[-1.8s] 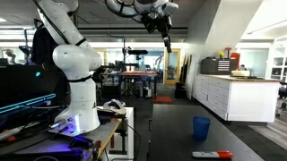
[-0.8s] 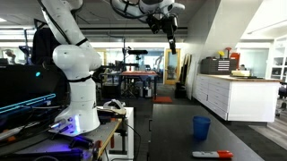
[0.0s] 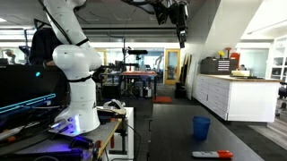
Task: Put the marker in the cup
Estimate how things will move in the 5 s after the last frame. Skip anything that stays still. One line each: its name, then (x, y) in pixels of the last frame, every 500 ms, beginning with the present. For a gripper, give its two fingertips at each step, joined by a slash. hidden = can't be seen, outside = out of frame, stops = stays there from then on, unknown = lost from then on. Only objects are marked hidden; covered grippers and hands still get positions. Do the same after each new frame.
gripper: (185, 41)/(184, 47) (187, 41)/(184, 47) (189, 40)/(185, 47) (188, 40)/(185, 47) (188, 40)/(185, 47) (191, 47)/(187, 52) (200, 56)/(194, 60) (205, 64)/(198, 66) (210, 72)/(200, 74) (215, 84)/(204, 84) (214, 94)/(204, 92)

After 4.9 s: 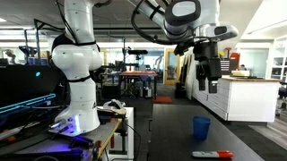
gripper: (214, 93)/(204, 91) (213, 98)/(203, 95) (213, 98)/(203, 95) (212, 100)/(202, 97) (218, 107)/(206, 102) (221, 117)/(207, 109) (224, 122)/(209, 114) (226, 128)/(211, 119) (231, 132)/(215, 123) (235, 138)/(218, 126) (231, 142)/(214, 130)

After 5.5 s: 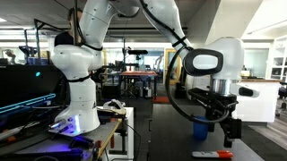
gray marker with red cap: (213, 154) (213, 154) (213, 154) (213, 154) (214, 155) (216, 155) (223, 151) (231, 143) (238, 131) (238, 118) (234, 110)
gripper: (228, 146)/(212, 132) (227, 150)/(211, 135) (227, 155)/(210, 139) (229, 159)/(214, 146) (229, 159)/(222, 152) (232, 159)/(227, 154) (241, 155)/(235, 151) (251, 146)/(244, 142) (258, 133)/(251, 130) (259, 118)/(253, 116) (255, 104)/(249, 102)

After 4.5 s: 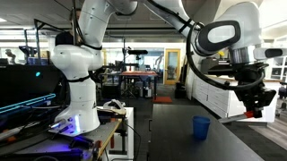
gray marker with red cap: (238, 117) (233, 109) (229, 101) (224, 96) (219, 97) (214, 98) (209, 96) (200, 87) (195, 86) (194, 85) (199, 85)
gripper: (258, 117)/(252, 115) (254, 103)/(249, 101) (246, 95)/(241, 93) (240, 90)/(236, 88) (236, 90)/(232, 88) (228, 95)/(224, 92) (224, 92)/(220, 90) (211, 81)/(207, 79) (205, 80)/(202, 78) (203, 79)/(200, 77) (208, 80)/(204, 78)

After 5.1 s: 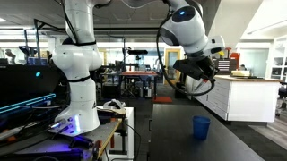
gray marker with red cap: (201, 85) (210, 84) (213, 84) (212, 82) (210, 82) (209, 86) (208, 92) (206, 97) (202, 105) (203, 115) (204, 121)
gripper: (210, 80)/(206, 78) (220, 77)/(216, 76) (224, 76)/(220, 74) (223, 74)/(218, 72) (222, 73)/(217, 70) (221, 75)/(216, 73) (219, 82)/(214, 80) (217, 84)/(212, 82) (213, 92)/(209, 90) (213, 98)/(208, 95) (217, 103)/(212, 100)

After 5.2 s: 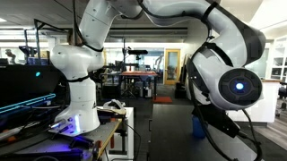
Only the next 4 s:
blue plastic cup: (200, 127) (203, 126) (204, 128) stops
gripper: (218, 103)/(213, 101) (220, 103)/(215, 101) (217, 104)/(212, 101) (215, 106)/(206, 101) (220, 109)/(202, 100) (223, 105)/(203, 96) (225, 99)/(204, 90) stops

